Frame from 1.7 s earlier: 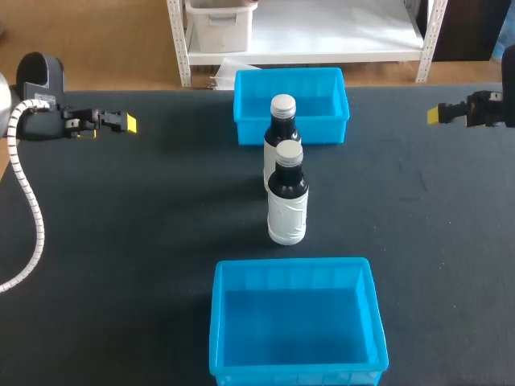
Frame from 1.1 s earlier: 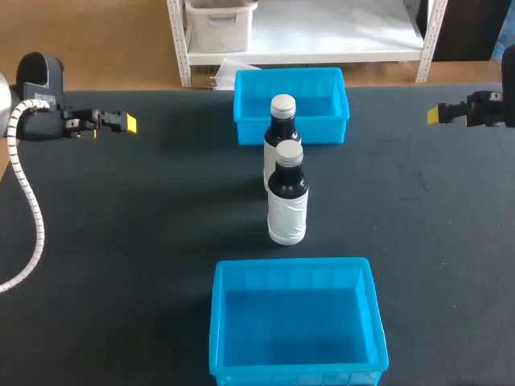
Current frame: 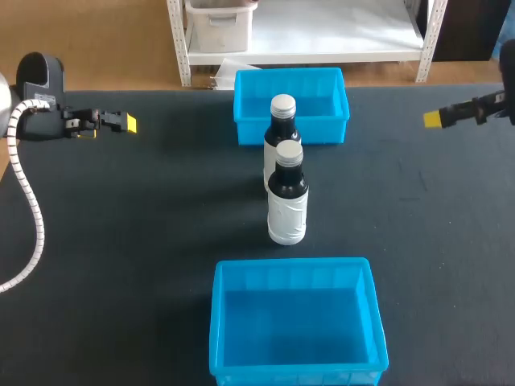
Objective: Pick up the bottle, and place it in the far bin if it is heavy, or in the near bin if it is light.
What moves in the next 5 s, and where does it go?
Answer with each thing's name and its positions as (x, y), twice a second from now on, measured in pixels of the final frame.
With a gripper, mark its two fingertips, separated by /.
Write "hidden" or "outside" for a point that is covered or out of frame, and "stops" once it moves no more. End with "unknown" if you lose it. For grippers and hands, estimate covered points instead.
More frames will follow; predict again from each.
robot's right gripper: (427, 122)/(453, 113) (430, 122)/(443, 114) (430, 129)/(429, 113) (424, 141)/(412, 115) (401, 156)/(388, 122) (376, 158)/(364, 124) (350, 167)/(339, 132) (332, 170)/(322, 135) (316, 179)/(307, 144) (302, 179)/(296, 143) (295, 184)/(289, 148)

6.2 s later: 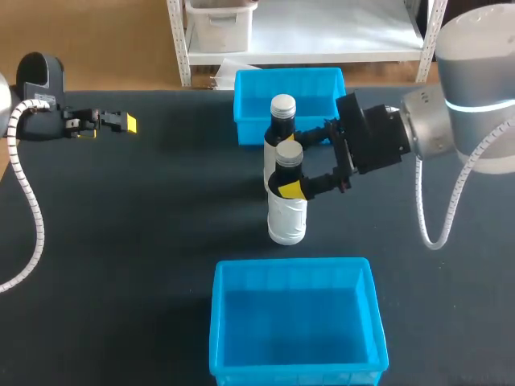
dark bottle with wrinkled white label: (287, 197) (288, 196) (288, 196) (288, 197) (288, 197) (314, 179) (345, 160) (382, 132) (398, 89) (406, 39) (394, 19)
robot's right gripper: (280, 191)/(277, 153) (278, 183)/(276, 157) (278, 179)/(277, 161) (279, 181)/(277, 163) (279, 180)/(277, 163) (295, 160)/(294, 142) (337, 141)/(336, 124) (380, 116)/(378, 100) (399, 70)/(395, 56) (408, 5)/outside outside

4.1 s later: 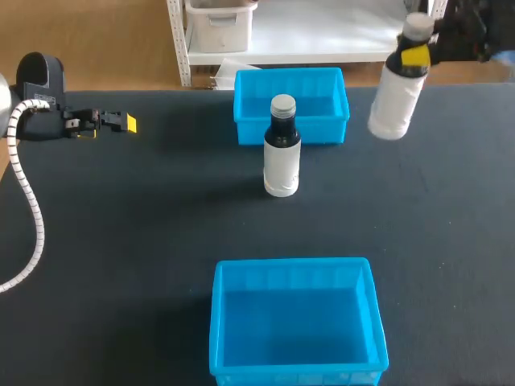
dark bottle with wrinkled white label: (402, 80) (407, 28) (391, 16) (386, 18) (382, 19) (380, 21) (368, 29) (346, 40) (322, 47) (300, 53) (282, 58)
robot's right gripper: (401, 57)/(397, 42) outside outside outside outside outside (363, 3)/outside (343, 16)/(336, 2) (320, 24)/(314, 10) (293, 30)/(290, 16) (274, 38)/(273, 24)

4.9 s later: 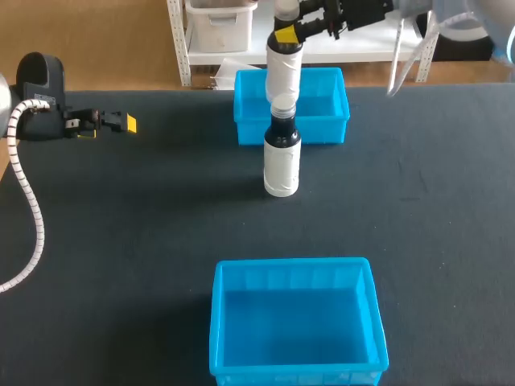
dark bottle with wrinkled white label: (284, 56) (273, 63) (268, 68) (268, 72) (268, 76) (267, 80) stops
robot's right gripper: (277, 35)/(276, 22) (264, 44)/(264, 31) (259, 50)/(260, 36) (258, 52)/(261, 39) (258, 57)/(261, 44) (257, 60)/(260, 47) (257, 63)/(260, 50) (257, 65)/(260, 52) (256, 66)/(260, 53) (260, 68)/(268, 42) (295, 61)/(298, 36)

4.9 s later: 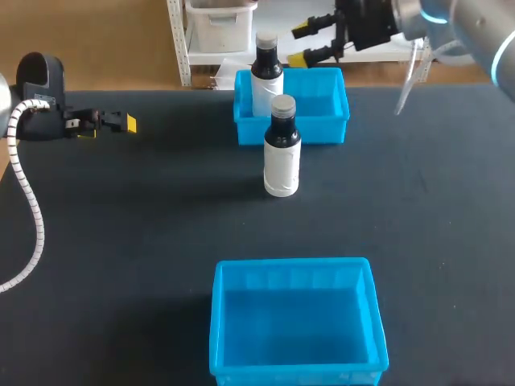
robot's right gripper: (287, 61)/(292, 36) (318, 68)/(313, 43) (326, 79)/(316, 54) (330, 98)/(317, 72) (330, 114)/(316, 87) (315, 125)/(308, 96) (298, 130)/(300, 98) (284, 138)/(290, 104) (279, 142)/(284, 109) (275, 141)/(280, 108) (272, 140)/(277, 107)

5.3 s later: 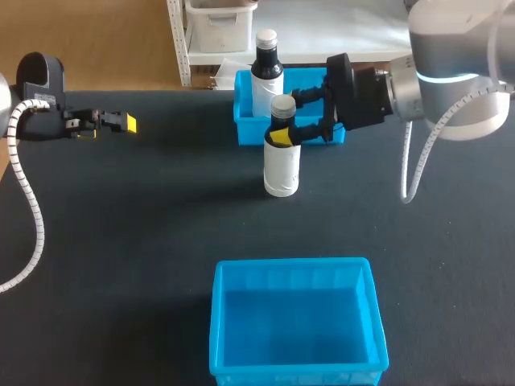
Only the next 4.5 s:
dark bottle with smooth white label: (282, 150) (282, 149) (282, 148) (287, 138) (299, 118) (314, 89) (326, 66) (326, 54) (319, 53) (315, 58)
robot's right gripper: (272, 137)/(276, 108) (272, 131)/(275, 113) (272, 130)/(274, 115) (274, 122)/(276, 107) (287, 100)/(289, 85) (306, 65)/(308, 51) (319, 41)/(322, 28) (316, 32)/(320, 18) (310, 30)/(313, 18) (307, 41)/(309, 29)

